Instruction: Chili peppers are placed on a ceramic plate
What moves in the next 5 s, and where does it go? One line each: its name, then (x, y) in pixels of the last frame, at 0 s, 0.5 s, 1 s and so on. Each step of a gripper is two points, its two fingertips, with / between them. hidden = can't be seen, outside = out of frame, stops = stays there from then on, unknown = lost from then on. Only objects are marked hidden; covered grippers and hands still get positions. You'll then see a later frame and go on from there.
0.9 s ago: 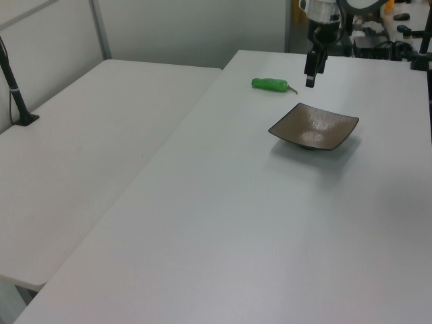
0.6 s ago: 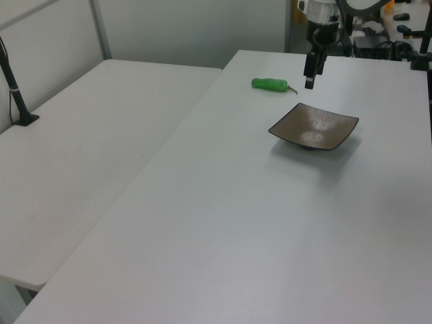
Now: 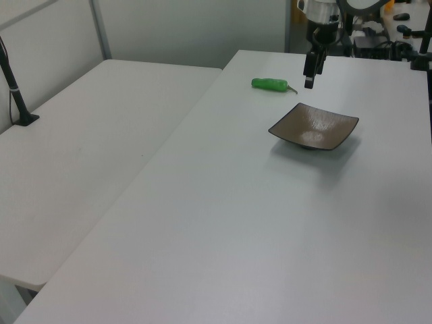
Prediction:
green chili pepper: (271, 85) (271, 85) (271, 85) (271, 85) (271, 85) (272, 84) (275, 79) (285, 69) (295, 77) (302, 101) (307, 124)
gripper: (308, 77)/(299, 91) (304, 69)/(294, 82) (294, 55)/(282, 67) (282, 61)/(269, 72) (278, 72)/(264, 83) (275, 80)/(264, 90) (268, 78)/(263, 82) (277, 68)/(272, 72) (289, 76)/(285, 79) (297, 104)/(293, 108) (302, 94)/(292, 103)

